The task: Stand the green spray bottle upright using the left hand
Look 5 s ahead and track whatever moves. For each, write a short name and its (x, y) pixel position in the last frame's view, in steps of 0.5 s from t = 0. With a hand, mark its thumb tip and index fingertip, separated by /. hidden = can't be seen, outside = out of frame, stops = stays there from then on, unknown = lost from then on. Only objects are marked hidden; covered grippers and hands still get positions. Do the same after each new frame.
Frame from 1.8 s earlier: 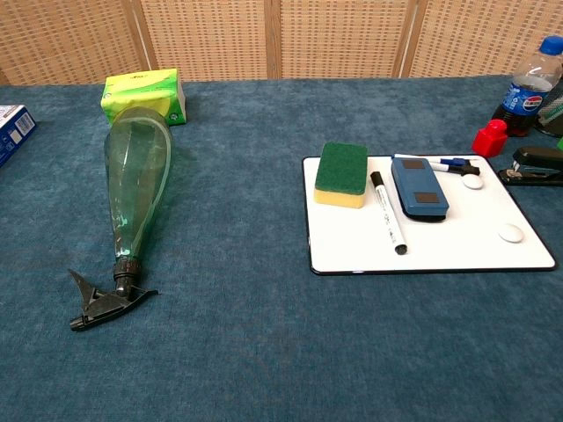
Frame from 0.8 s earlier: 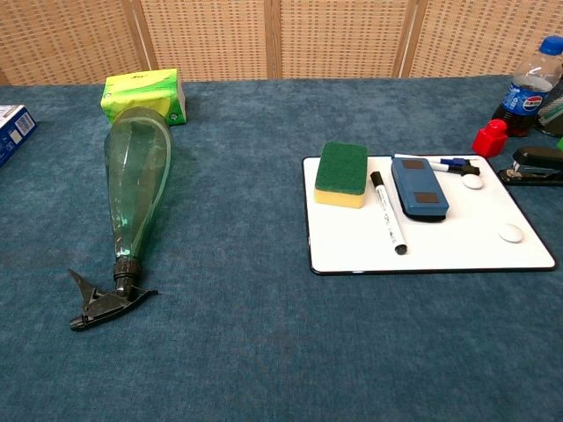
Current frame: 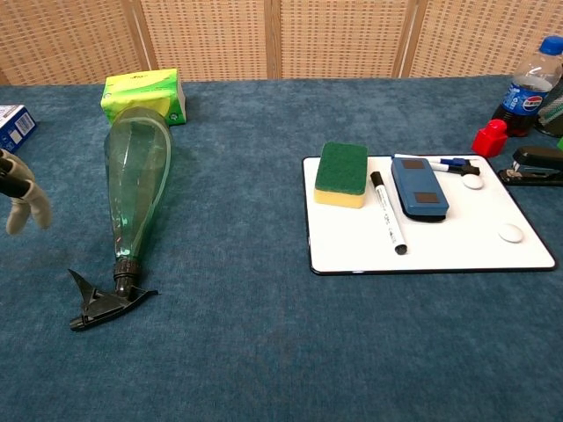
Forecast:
green spray bottle: (134, 199) (134, 199) (145, 198) (160, 195) (181, 187) stops
left robot hand: (0, 253)/(11, 232) (12, 258)/(50, 236) (41, 265)/(100, 231) (74, 270)/(148, 223) (119, 262)/(185, 208) (127, 238)/(191, 185) (123, 184)/(186, 140) (175, 207)/(229, 168) (194, 223)/(243, 187) (201, 232)/(245, 202) (201, 227)/(231, 212)

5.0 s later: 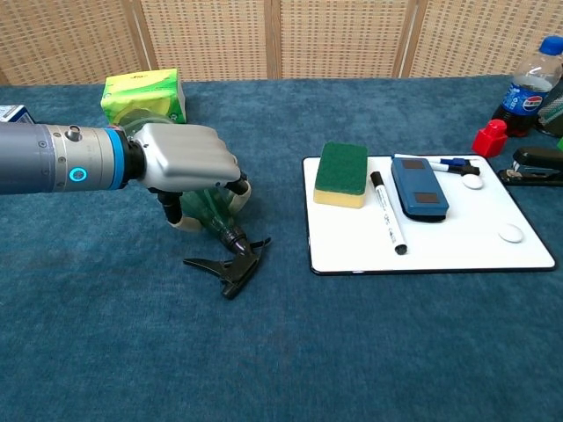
green spray bottle: (185, 186) (182, 169) (146, 97) (125, 81) (159, 105) (182, 121) (183, 129) (174, 132) (168, 132) stops
left robot hand: (201, 227)/(231, 212) (207, 195)/(236, 173) (180, 81)/(192, 40) (118, 3)/(132, 0) (140, 18)/(155, 0) (168, 44)/(179, 11) (173, 67)/(184, 31) (162, 77)/(177, 40) (151, 74)/(173, 39) (130, 53)/(164, 33) (86, 27)/(130, 17)

